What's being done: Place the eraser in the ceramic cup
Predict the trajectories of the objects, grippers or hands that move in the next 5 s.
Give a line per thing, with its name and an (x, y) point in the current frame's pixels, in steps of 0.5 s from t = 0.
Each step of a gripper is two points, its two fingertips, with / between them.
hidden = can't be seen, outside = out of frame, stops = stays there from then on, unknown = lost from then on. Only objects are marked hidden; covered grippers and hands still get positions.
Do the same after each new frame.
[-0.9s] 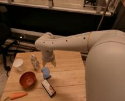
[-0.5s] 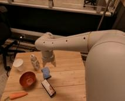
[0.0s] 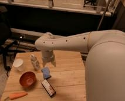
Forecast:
rectangular eraser with printed label: (48, 88) (48, 88) (48, 88) (48, 88) (48, 88) (48, 88) (48, 88) (48, 88) (48, 88) (46, 86) (45, 77)
robot's right gripper: (43, 66)/(56, 65) (43, 66)/(56, 65) (43, 66)/(56, 65) (44, 66)/(56, 65) (40, 73)/(52, 68) (36, 81)/(47, 74) (38, 84)/(49, 77) (41, 86)/(50, 79) (43, 85)/(48, 81) (44, 80)/(45, 80) (44, 69)/(45, 69)

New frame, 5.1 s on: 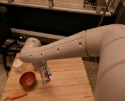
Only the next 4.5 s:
rectangular eraser with printed label: (45, 75) (37, 63) (27, 52) (18, 47) (16, 49) (14, 54) (14, 56) (15, 58) (15, 60) (17, 59)
robot's right gripper: (43, 67)/(44, 66) (36, 55)/(37, 54) (26, 44)/(27, 43) (15, 39)/(16, 39) (13, 41)/(14, 40) (11, 47)/(12, 46) (11, 51)/(12, 51) (13, 52)/(15, 51) (7, 56)/(16, 51) (8, 57)/(20, 50)

